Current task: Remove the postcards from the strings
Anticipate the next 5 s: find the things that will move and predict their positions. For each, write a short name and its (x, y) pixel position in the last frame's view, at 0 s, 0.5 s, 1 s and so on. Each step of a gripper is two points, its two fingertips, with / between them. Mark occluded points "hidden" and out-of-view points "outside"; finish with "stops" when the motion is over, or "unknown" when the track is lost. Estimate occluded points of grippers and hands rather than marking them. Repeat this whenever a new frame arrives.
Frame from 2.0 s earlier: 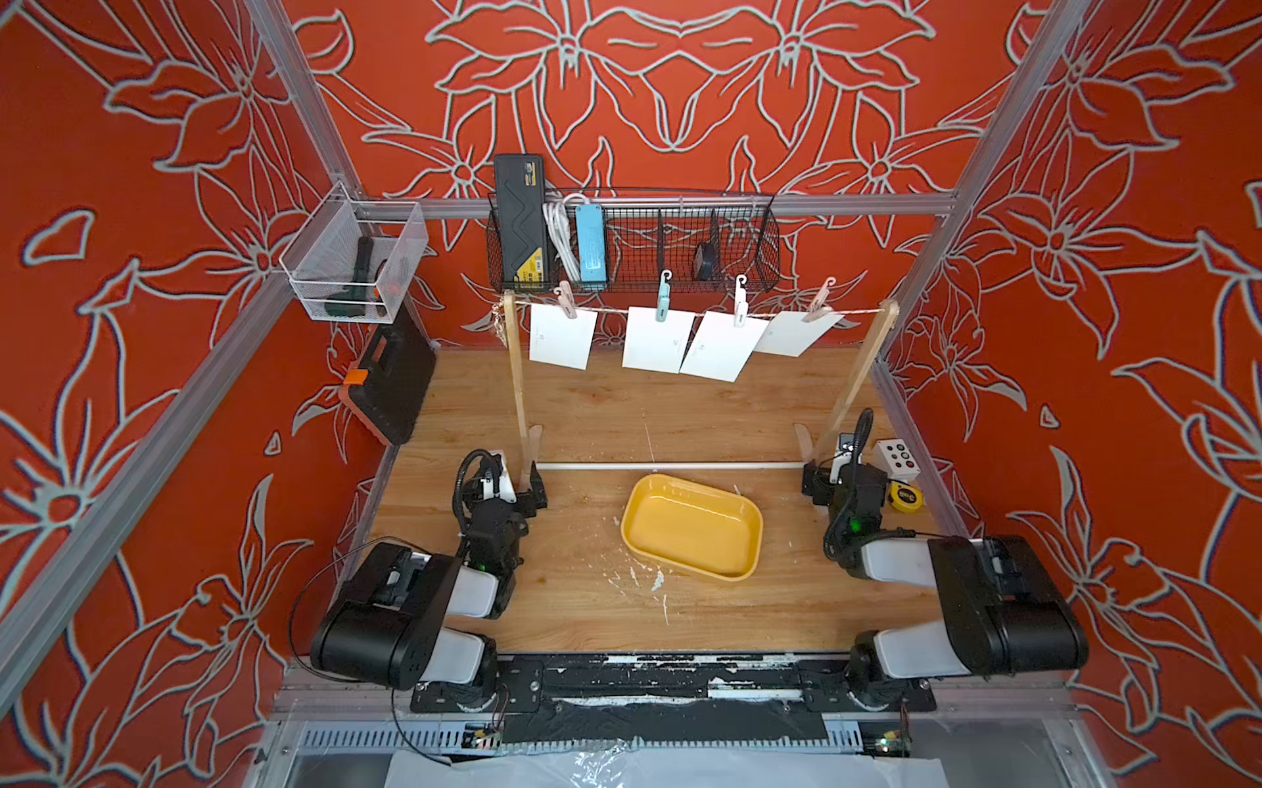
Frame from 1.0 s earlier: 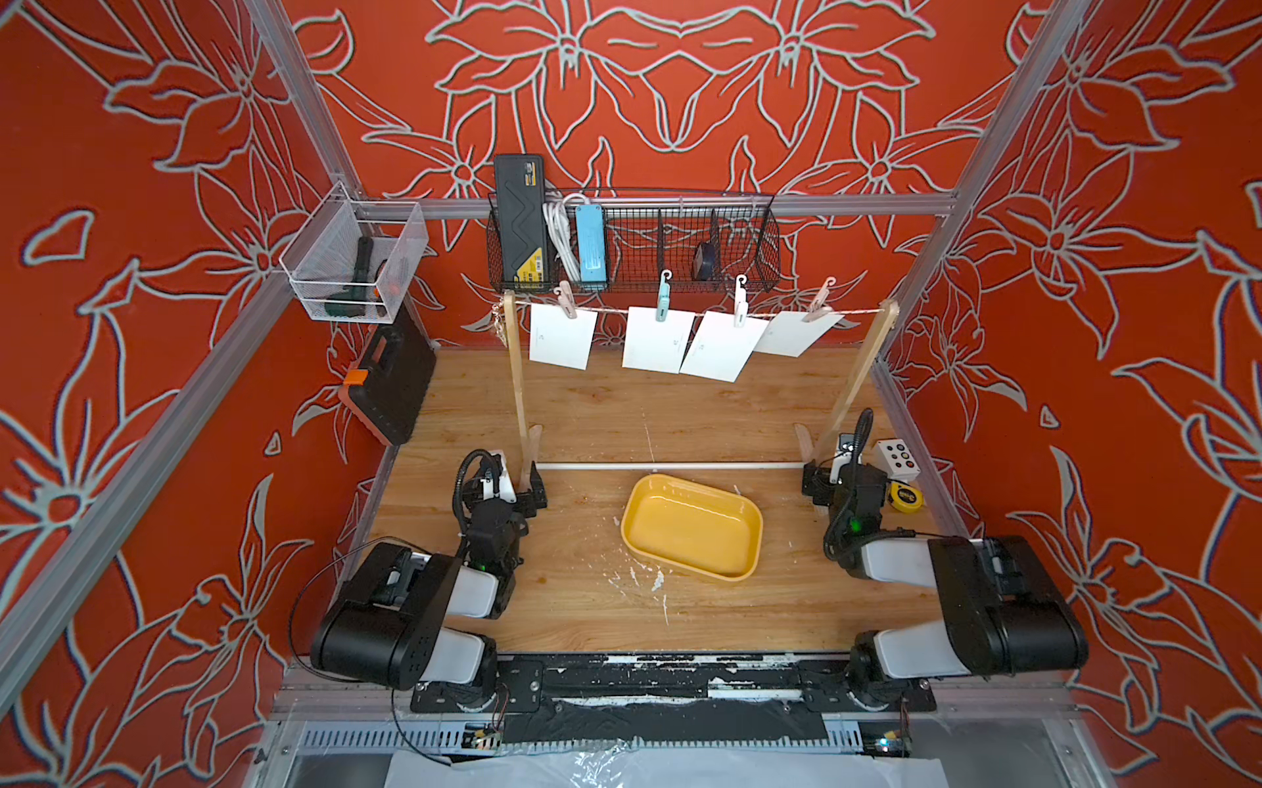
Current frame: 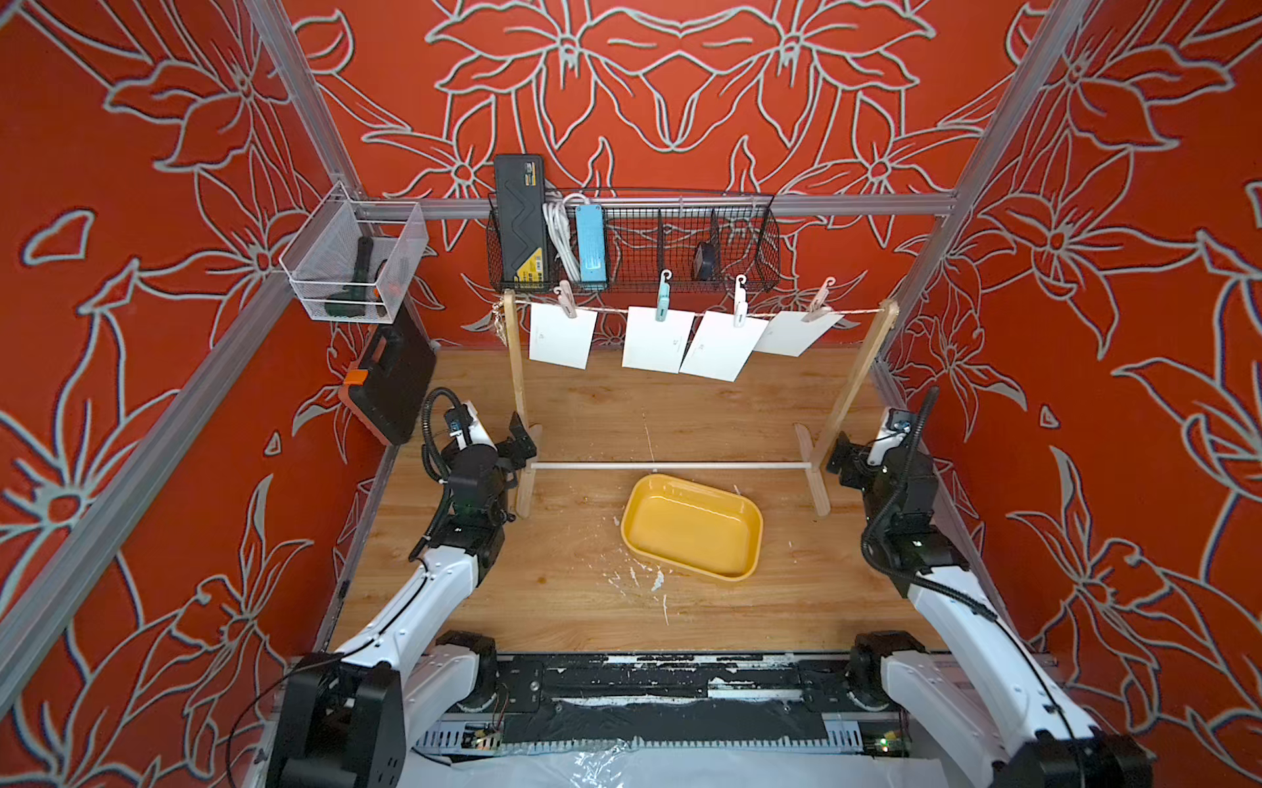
robot's left gripper: (465, 432)/(514, 414) (489, 427)/(532, 408) (559, 414)/(594, 413) (593, 429)/(626, 435) (597, 439)/(628, 446) (599, 442)/(630, 449) (601, 444)/(631, 450) (607, 451)/(637, 458) (608, 453)/(639, 459) (611, 454)/(642, 459) (642, 450)/(669, 463)
robot's right gripper: (844, 433)/(902, 445) (851, 425)/(899, 448) (857, 401)/(906, 414) (845, 320)/(894, 313) (836, 297)/(874, 303) (817, 318)/(861, 311) (822, 315)/(863, 283) (836, 331)/(866, 291) (840, 324)/(862, 286) (832, 319)/(849, 283) (825, 312)/(839, 274)

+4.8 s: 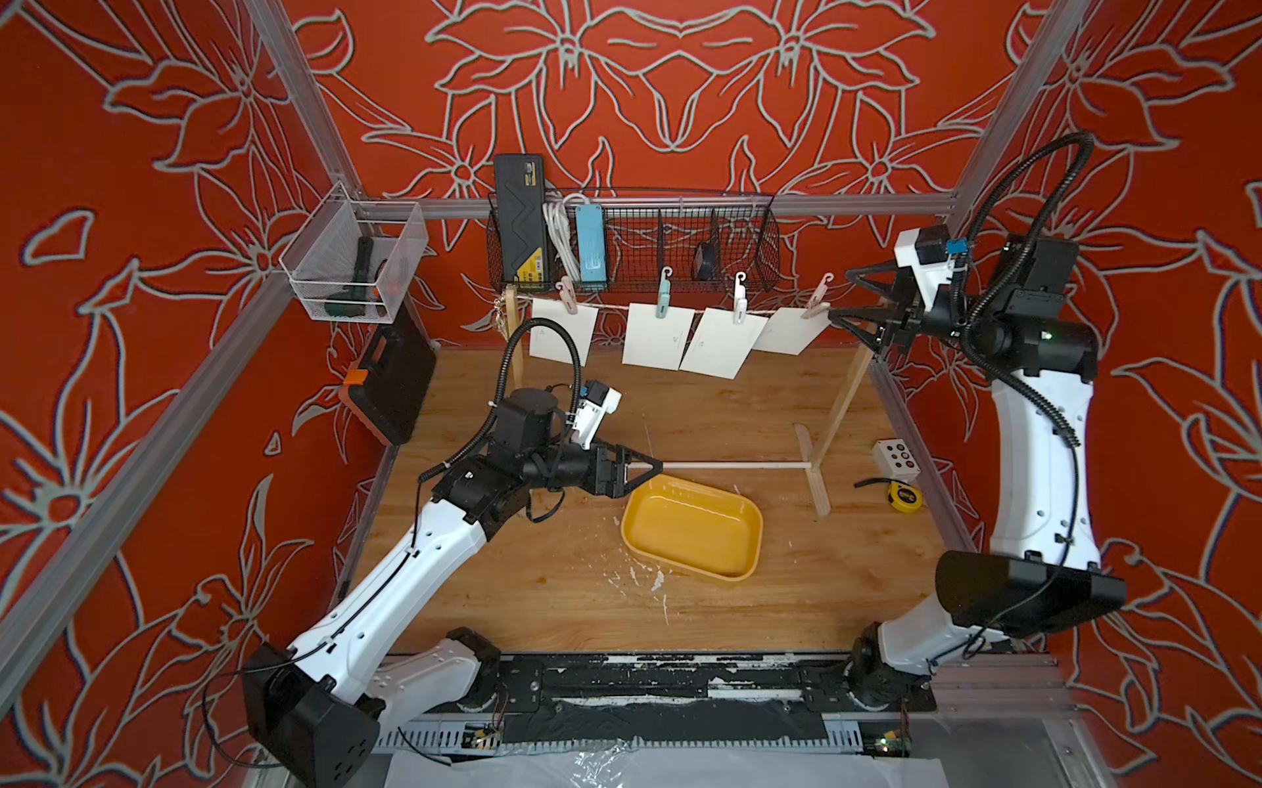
robot's left gripper: (633, 458)/(660, 468) (659, 454)/(687, 472) (677, 471)/(705, 494) (723, 456)/(751, 479) (753, 428)/(783, 450) (772, 401)/(800, 419) (764, 374)/(796, 384) (769, 348)/(798, 357) (778, 343)/(801, 358) (781, 345)/(805, 363) (784, 320)/(809, 338)
robot's right gripper: (830, 313)/(845, 276) (809, 318)/(822, 279) (805, 322)/(817, 284) (805, 321)/(817, 284) (805, 322)/(818, 285) (803, 328)/(815, 295) stops

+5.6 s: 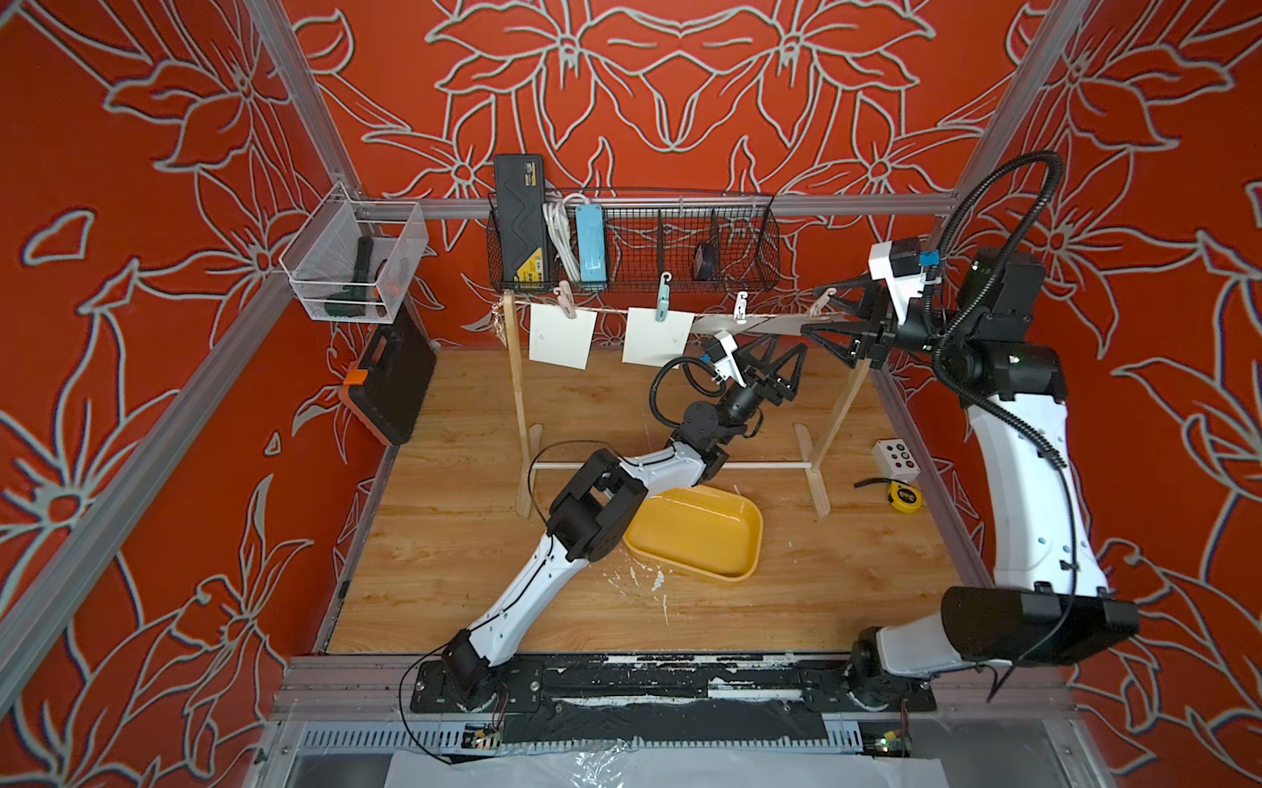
robot's left gripper: (779, 330)/(805, 345) (776, 318)/(801, 332) (773, 345)/(797, 360) (779, 359)/(803, 375) (774, 410)/(802, 430) (759, 427)/(793, 459) (714, 428)/(755, 456) (705, 445)/(744, 472) (694, 452)/(731, 479) stops
robot's right gripper: (802, 328)/(812, 293) (801, 330)/(811, 295) (808, 330)/(819, 290) (811, 316)/(828, 281) (808, 294)/(835, 267) (859, 267)/(898, 254) (819, 374)/(849, 361) (790, 394)/(825, 377) (781, 372)/(828, 349) (771, 349)/(817, 324) (771, 364)/(812, 331)

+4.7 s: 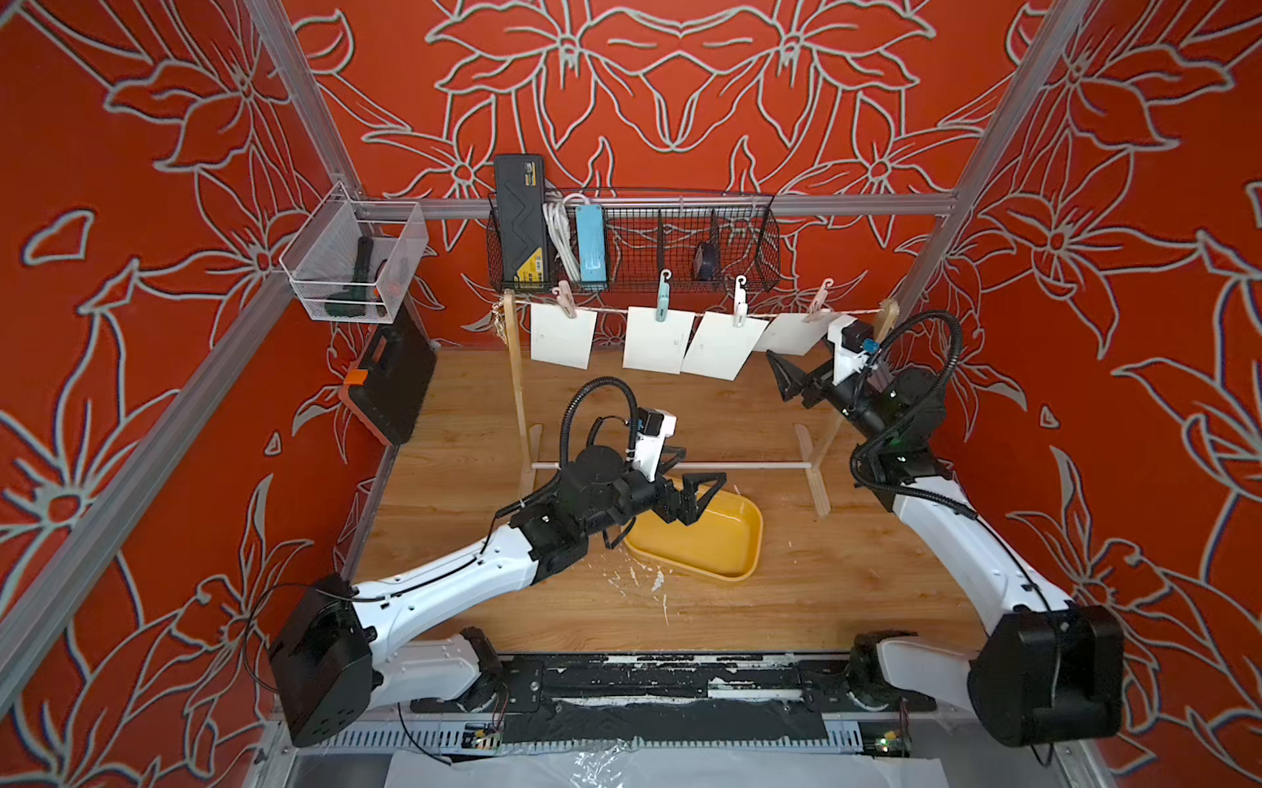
white postcard: (797, 333) (793, 357) stops
robot's left gripper: (687, 453)/(724, 478) (693, 446)/(728, 470) (712, 414)/(741, 432) (745, 385)/(765, 394) (759, 388)/(761, 389) stops
robot's right gripper: (768, 351)/(812, 324) (771, 374)/(809, 339) (770, 382)/(806, 348) (770, 384)/(806, 350) (774, 384)/(810, 350) (799, 402)/(836, 374) (819, 331)/(854, 295) (830, 266)/(849, 252) (828, 261)/(838, 251) (821, 273)/(830, 258) (824, 275)/(846, 261)

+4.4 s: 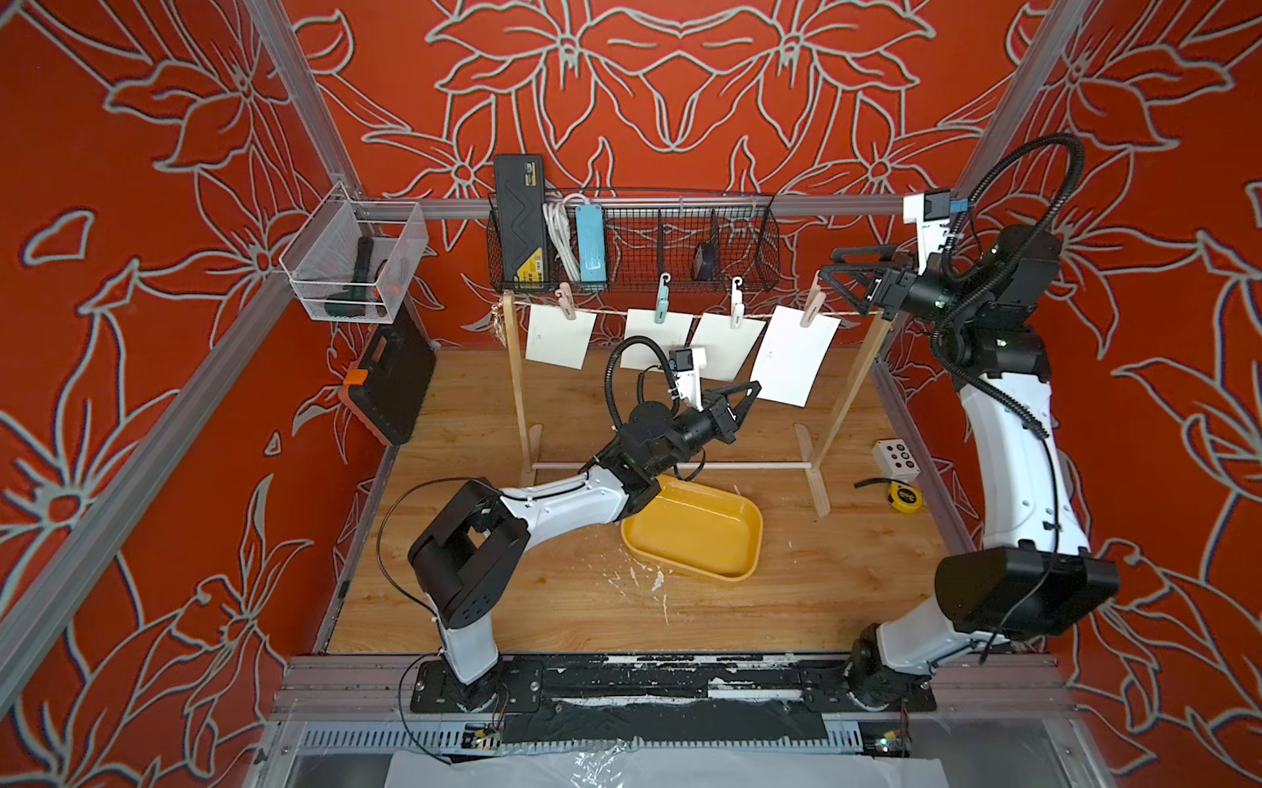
robot's right gripper: (821, 270)/(830, 256) (823, 274)/(842, 260) (809, 292)/(830, 277) (796, 302)/(817, 287) (796, 304)/(814, 289) (804, 303)/(817, 287) (809, 302)/(828, 281) (806, 297)/(826, 272) (786, 305)/(805, 280) (783, 307)/(797, 287) (783, 305)/(792, 289)

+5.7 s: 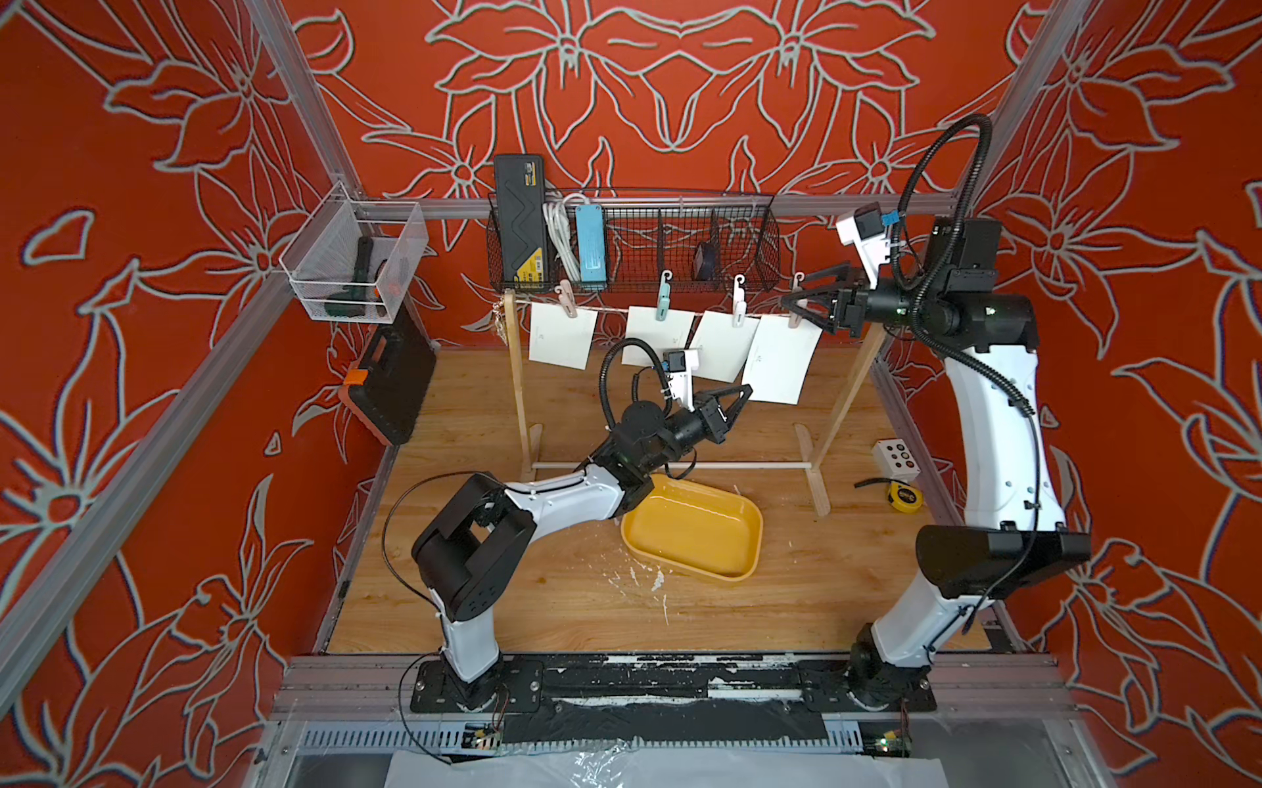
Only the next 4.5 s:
white postcard: (781, 359) (781, 359) (781, 361) (773, 366) (760, 418) (747, 469) (734, 471) (700, 467) (630, 470) (583, 503)
pink clothespin: (797, 301) (797, 301) (797, 303) (799, 301) (802, 295) (805, 288) (805, 284) (816, 286) (802, 333) (772, 396)
robot's left gripper: (749, 387)/(750, 387) (749, 388)/(750, 388) (750, 388)/(751, 388) (748, 395)/(749, 395) (747, 409)/(748, 409) (728, 432)/(729, 432) (713, 435)/(714, 435) (678, 432)/(678, 432) (602, 440)/(603, 440) (548, 477)/(549, 477)
robot's right gripper: (783, 300)/(789, 285) (781, 302)/(786, 291) (782, 298)/(785, 292) (784, 292)/(786, 286) (787, 283)/(789, 277) (793, 273)/(797, 267) (794, 269)/(798, 263) (804, 272)/(808, 265) (790, 321)/(793, 313) (761, 384)/(764, 377)

